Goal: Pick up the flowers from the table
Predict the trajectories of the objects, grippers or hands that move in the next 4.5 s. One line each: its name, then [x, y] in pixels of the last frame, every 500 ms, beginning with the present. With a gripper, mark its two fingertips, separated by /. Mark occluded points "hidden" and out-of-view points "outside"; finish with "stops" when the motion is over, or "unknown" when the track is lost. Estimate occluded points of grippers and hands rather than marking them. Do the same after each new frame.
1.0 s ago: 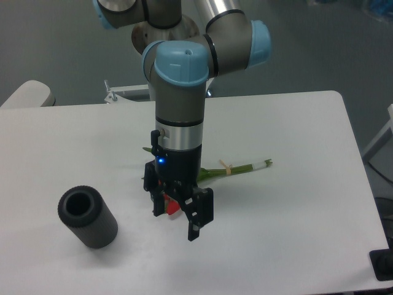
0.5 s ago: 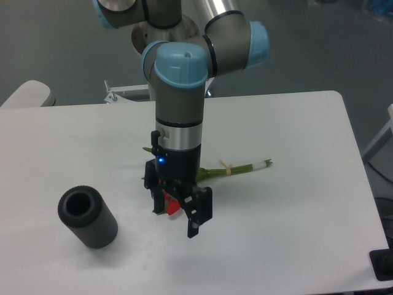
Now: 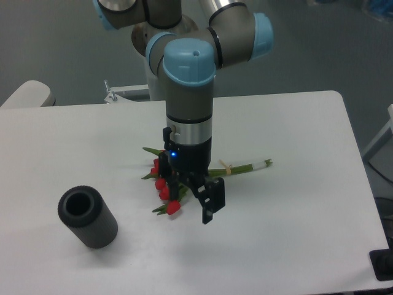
bouquet of red tulips: [192, 178] [192, 178] [192, 178] [192, 178] [192, 178] [192, 178] [192, 180] [194, 183] [174, 193] [161, 196]
gripper: [206, 221]/[175, 200] [224, 193]/[198, 171] [211, 184]/[193, 159] [208, 183]/[196, 155] [207, 184]/[194, 158] [201, 188]/[187, 162] [198, 184]/[193, 174] [201, 185]/[197, 176] [185, 197]/[179, 187] [176, 208]/[167, 197]

